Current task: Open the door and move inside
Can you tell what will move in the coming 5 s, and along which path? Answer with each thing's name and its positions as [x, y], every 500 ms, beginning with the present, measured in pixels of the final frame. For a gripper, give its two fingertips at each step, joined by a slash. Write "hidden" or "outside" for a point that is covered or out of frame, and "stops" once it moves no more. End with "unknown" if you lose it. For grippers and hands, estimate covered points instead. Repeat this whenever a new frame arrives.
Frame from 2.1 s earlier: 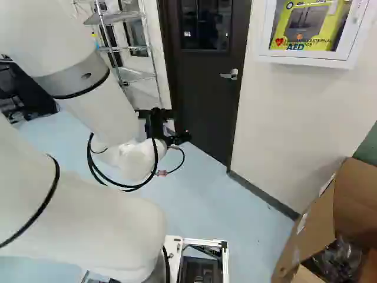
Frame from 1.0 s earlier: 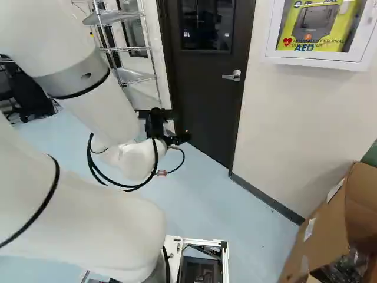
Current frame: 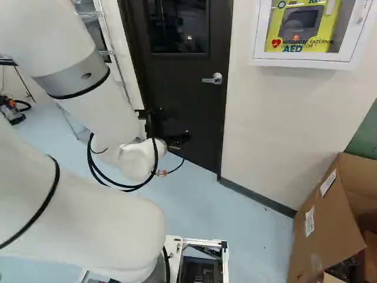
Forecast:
dark door with window and lever handle: [181, 77] [170, 79] [159, 80] [153, 82] [156, 85] [160, 87] stops
black two-finger gripper: [178, 114]/[191, 136] [178, 114]/[191, 136] [178, 114]/[191, 136] [178, 114]/[191, 136] [178, 114]/[191, 136] [178, 114]/[191, 136] [179, 113]/[191, 135] [180, 108]/[191, 130] [181, 100]/[191, 121] [181, 91]/[191, 112] [181, 82]/[192, 104]

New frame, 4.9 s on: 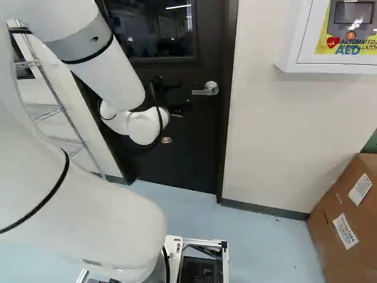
black two-finger gripper: [181, 84]/[191, 106] [181, 74]/[192, 96] [183, 67]/[193, 89] [185, 64]/[194, 87] [186, 67]/[196, 90] [188, 73]/[198, 96] [191, 79]/[200, 102] [193, 83]/[202, 107] [193, 79]/[202, 102] [192, 72]/[202, 96] [192, 65]/[202, 90]

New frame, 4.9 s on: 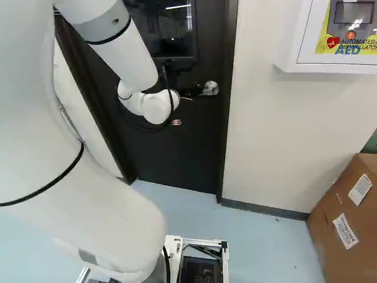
black two-finger gripper: [192, 65]/[202, 90] [193, 66]/[203, 91] [194, 70]/[204, 94] [195, 77]/[204, 101] [198, 83]/[206, 106] [199, 85]/[207, 107] [200, 84]/[208, 105] [201, 83]/[208, 103] [202, 82]/[209, 101] stops

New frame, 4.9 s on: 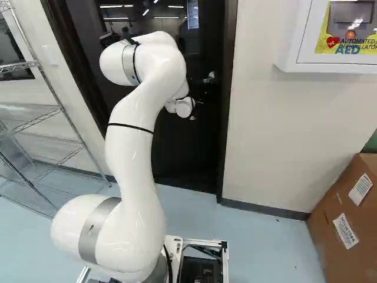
dark door with window and lever handle: [159, 83] [159, 82] [158, 82] [158, 82] [158, 82] [158, 82] [158, 82] [158, 82] [158, 82] [158, 82] [147, 83]
black two-finger gripper: [203, 81]/[209, 98] [201, 81]/[208, 99] [199, 82]/[206, 100] [195, 83]/[202, 102] [191, 84]/[199, 104] [189, 86]/[197, 107] [190, 89]/[199, 111] [192, 92]/[202, 114] [194, 94]/[204, 118] [196, 96]/[206, 120] [196, 97]/[206, 120]

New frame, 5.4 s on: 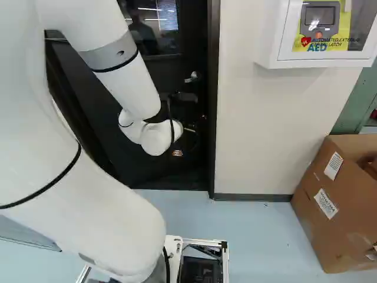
dark door with window and lever handle: [136, 83] [119, 87] [108, 91] [107, 93] [109, 95] [110, 96] [112, 100] stops
black two-finger gripper: [197, 97]/[206, 120] [197, 97]/[206, 120] [197, 97]/[206, 120] [196, 97]/[206, 120] [196, 97]/[206, 120] [196, 97]/[206, 120] [196, 97]/[206, 120] [195, 97]/[205, 120] [193, 94]/[203, 117] [190, 90]/[199, 112] [185, 88]/[193, 109]

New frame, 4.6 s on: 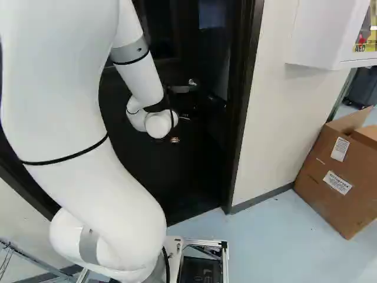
dark door with window and lever handle: [112, 103] [111, 102] [108, 101] [104, 100] [101, 100] [97, 99] [93, 98] [89, 98] [84, 97] [80, 97] [75, 97]
black two-finger gripper: [189, 89]/[198, 111] [185, 88]/[192, 108] [180, 86]/[187, 106] [172, 86]/[180, 105] [165, 85]/[173, 105] [157, 86]/[166, 105] [150, 86]/[158, 105] [142, 86]/[151, 105] [135, 87]/[143, 105] [127, 87]/[135, 105] [120, 88]/[127, 105]

